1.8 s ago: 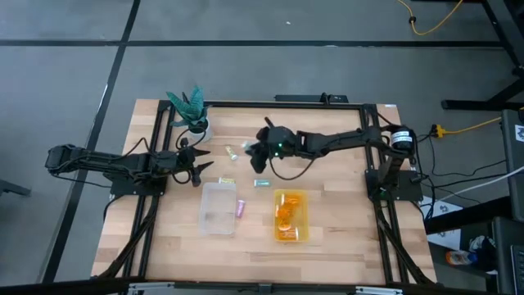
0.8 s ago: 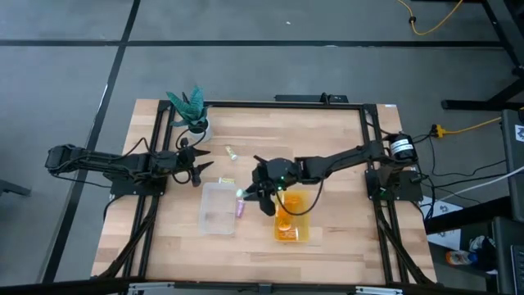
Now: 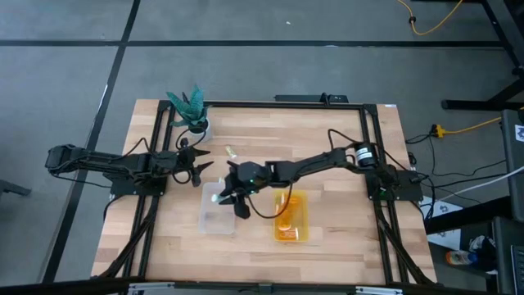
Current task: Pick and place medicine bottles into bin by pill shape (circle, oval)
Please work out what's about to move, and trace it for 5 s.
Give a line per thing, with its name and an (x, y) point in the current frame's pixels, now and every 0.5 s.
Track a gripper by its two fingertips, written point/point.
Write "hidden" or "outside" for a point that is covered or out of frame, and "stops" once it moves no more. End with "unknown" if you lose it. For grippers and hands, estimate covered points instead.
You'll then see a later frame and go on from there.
teal medicine bottle: (219, 199) (221, 211) stops
robot's right gripper: (220, 203)/(219, 198) (219, 204)/(218, 192) (223, 185)/(225, 173) (243, 174)/(248, 164) (252, 186)/(256, 176) (256, 188)/(261, 178) (257, 185)/(261, 176) (258, 189)/(262, 179) (256, 182)/(261, 172) (258, 177)/(261, 172) (239, 154)/(242, 149)

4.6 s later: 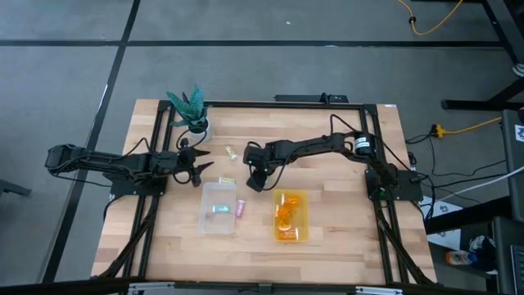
teal medicine bottle: hidden hidden hidden (211, 193) (213, 198) (213, 217) (213, 223) stops
robot's right gripper: (257, 176)/(260, 172) (232, 152)/(235, 147) (210, 184)/(208, 178) (206, 197)/(204, 190) (209, 206)/(207, 199) (210, 207)/(207, 197) (209, 199)/(208, 187) (228, 153)/(233, 143) (230, 148)/(236, 140) (231, 153)/(237, 146) (228, 154)/(233, 147)

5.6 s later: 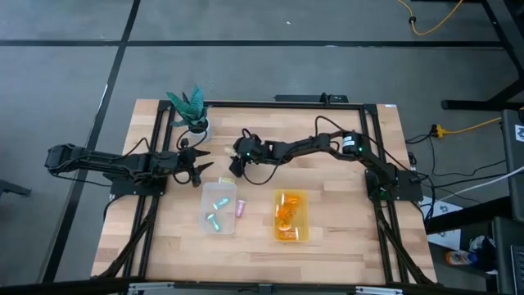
yellow medicine bottle: (231, 152) (231, 152) (231, 152) (231, 150) (231, 150) (230, 172) (229, 195) (228, 209) stops
robot's right gripper: (231, 157)/(236, 150) (230, 158)/(235, 150) (231, 157)/(235, 151) (231, 152)/(234, 148) (232, 154)/(235, 149) (227, 188)/(228, 182) (219, 199)/(218, 192) (219, 201)/(217, 189) (231, 203)/(230, 192) (237, 184)/(239, 174) (231, 169)/(233, 160)

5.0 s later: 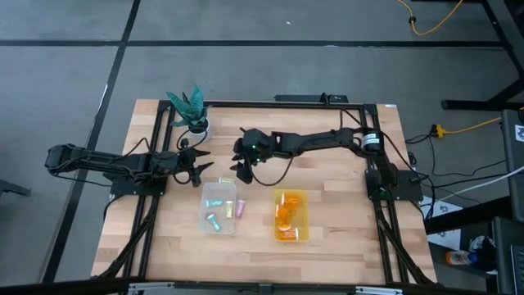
yellow medicine bottle: (227, 180) (227, 180) (227, 180) (227, 180) (227, 180) (227, 172) (227, 161) (225, 157) (228, 179) (221, 187) (215, 195)
robot's left gripper: (209, 154)/(212, 163) (209, 154)/(212, 163) (209, 154)/(212, 163) (209, 154)/(212, 163) (209, 154)/(212, 163) (209, 154)/(212, 163) (209, 154)/(212, 163) (209, 154)/(212, 162) (205, 155)/(207, 164) (206, 161)/(206, 170) (207, 167)/(205, 177)
robot's right gripper: (231, 169)/(233, 160) (227, 172)/(229, 164) (226, 171)/(228, 164) (228, 182)/(228, 175) (229, 184)/(228, 176) (228, 177)/(228, 169) (229, 165)/(230, 160) (229, 159)/(230, 154) (234, 184)/(235, 178) (225, 194)/(225, 188) (220, 198)/(221, 191)

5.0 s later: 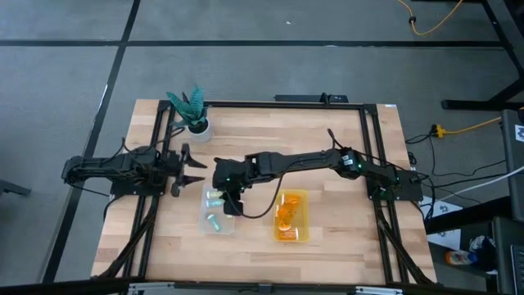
yellow medicine bottle: (215, 195) (215, 194) (218, 203) (223, 217) stops
robot's right gripper: (220, 198)/(221, 191) (220, 198)/(221, 192) (220, 199)/(220, 190) (247, 201)/(247, 191) (248, 215)/(246, 206) (246, 213)/(242, 206) (245, 212)/(240, 205) (241, 211)/(236, 204) (243, 210)/(237, 203) (252, 210)/(247, 203) (250, 209)/(247, 203)

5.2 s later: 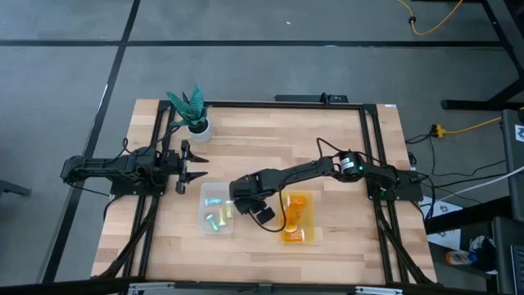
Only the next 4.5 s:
purple medicine bottle: hidden hidden hidden (211, 198) (213, 208) stops
robot's right gripper: (251, 208)/(248, 202) (255, 189)/(252, 183) (222, 196)/(219, 189) (217, 195)/(214, 188) (219, 197)/(215, 186) (258, 184)/(257, 173) (282, 188)/(283, 178) (321, 209)/(326, 202) (305, 216)/(310, 209) (290, 202)/(296, 197)

